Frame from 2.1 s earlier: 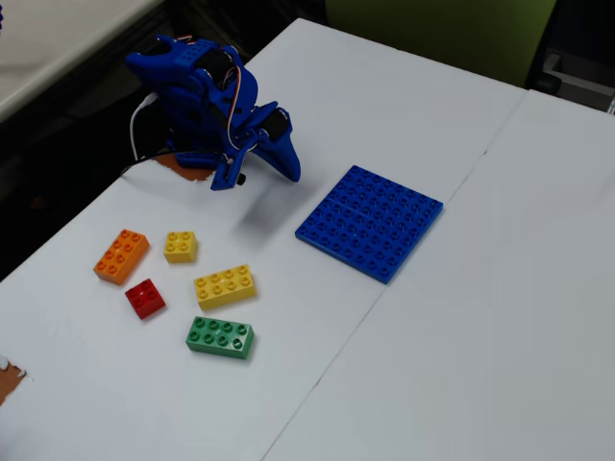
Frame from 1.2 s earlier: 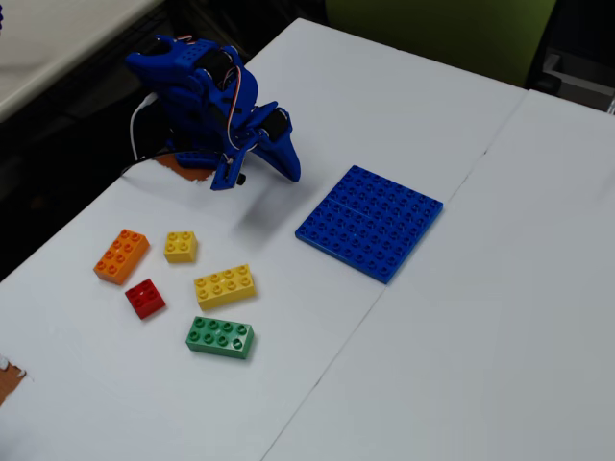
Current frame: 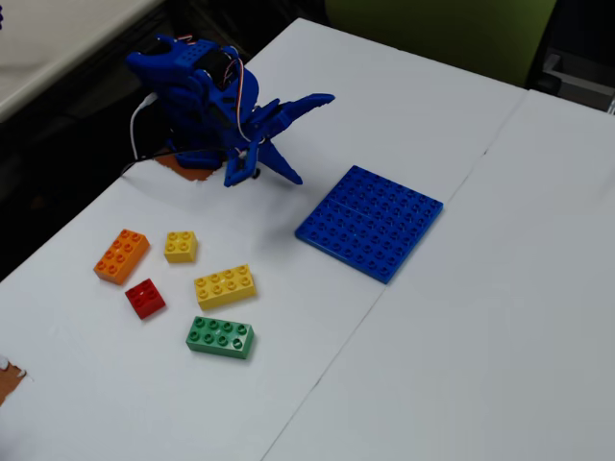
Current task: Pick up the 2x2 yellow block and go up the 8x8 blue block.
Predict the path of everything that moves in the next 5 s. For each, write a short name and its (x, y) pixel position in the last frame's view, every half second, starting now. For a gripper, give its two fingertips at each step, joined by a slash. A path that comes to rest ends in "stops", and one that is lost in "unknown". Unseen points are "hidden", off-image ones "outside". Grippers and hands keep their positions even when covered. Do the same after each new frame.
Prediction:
yellow 2x2 block: (181, 247) (181, 247) (181, 247) (181, 247) (181, 247) (181, 248) (181, 247) (219, 192) (283, 115) (343, 117) (365, 160)
gripper: (301, 183)/(333, 97) (263, 194)/(287, 130) (226, 205)/(240, 163) (190, 224)/(201, 195) (164, 253)/(180, 220) (171, 264)/(183, 236) (175, 261)/(184, 237) (209, 206)/(225, 184) (272, 133)/(297, 108) (332, 135)/(356, 106) (353, 177)/(372, 151)

